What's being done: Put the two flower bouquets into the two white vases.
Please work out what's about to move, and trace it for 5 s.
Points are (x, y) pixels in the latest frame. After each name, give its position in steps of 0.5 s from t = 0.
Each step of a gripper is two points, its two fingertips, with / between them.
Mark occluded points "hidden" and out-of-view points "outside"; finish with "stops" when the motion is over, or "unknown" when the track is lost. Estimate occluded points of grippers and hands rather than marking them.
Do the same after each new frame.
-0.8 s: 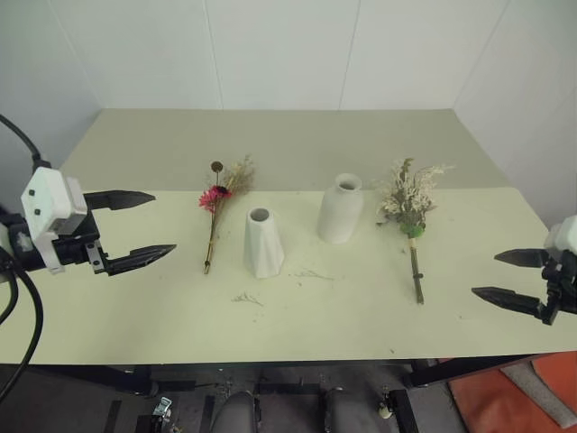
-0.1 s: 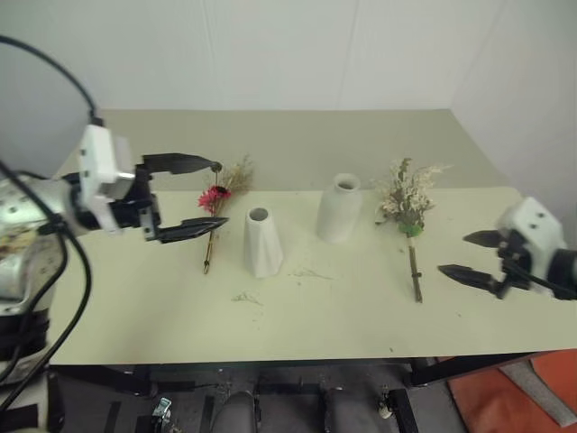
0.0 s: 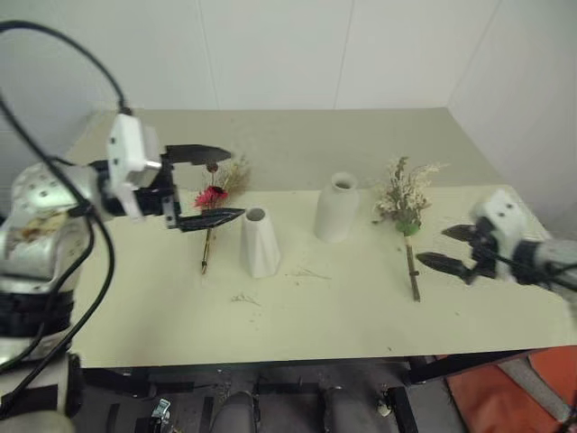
pink rose bouquet: (407, 213) (405, 207) (403, 201) (450, 75) (427, 29) (398, 41) (379, 66) (367, 84) (344, 103) (334, 113) (343, 112)
left gripper: (232, 154)/(246, 210) (244, 161)/(257, 215) (256, 169)/(268, 220) (239, 171)/(251, 221) (222, 177)/(237, 226) (214, 181)/(230, 228) (211, 181)/(228, 229) (210, 181)/(227, 229) (209, 178)/(226, 226) (141, 175)/(177, 207) (144, 187)/(184, 204)
right gripper: (441, 232)/(415, 256) (426, 230)/(409, 244) (411, 228)/(404, 233) (432, 121)/(426, 124) (398, 80)/(392, 79) (367, 97)/(361, 96) (351, 126)/(345, 126) (352, 139)/(333, 138) (360, 154)/(331, 158) (392, 182)/(363, 202) (392, 195)/(371, 230)

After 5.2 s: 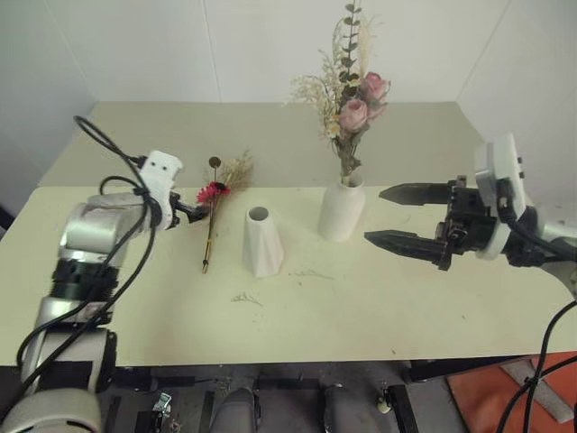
red daisy bouquet: (217, 201) (223, 203) (226, 201) (209, 128) (183, 9) (226, 45) (247, 70) (263, 97) (270, 115) (278, 157) (263, 183)
left gripper: (177, 196)/(211, 210) (207, 218)/(234, 224) (218, 226)/(230, 231) (209, 156)/(217, 159) (196, 8)/(202, 8) (243, 78)/(249, 79) (262, 107)/(268, 109) (273, 133)/(279, 134) (273, 161)/(279, 165) (262, 179)/(274, 189) (228, 188)/(238, 212)
right gripper: (379, 195)/(363, 235) (391, 200)/(370, 240) (395, 201)/(372, 240) (397, 201)/(372, 238) (399, 204)/(371, 239) (403, 211)/(371, 244) stops

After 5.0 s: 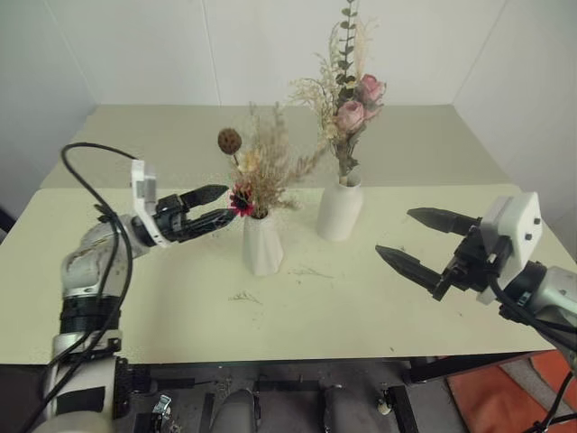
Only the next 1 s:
left gripper: (228, 188)/(238, 212) (179, 190)/(194, 221) (141, 191)/(161, 229)
right gripper: (407, 212)/(375, 246) (455, 219)/(427, 255) (502, 229)/(476, 266)

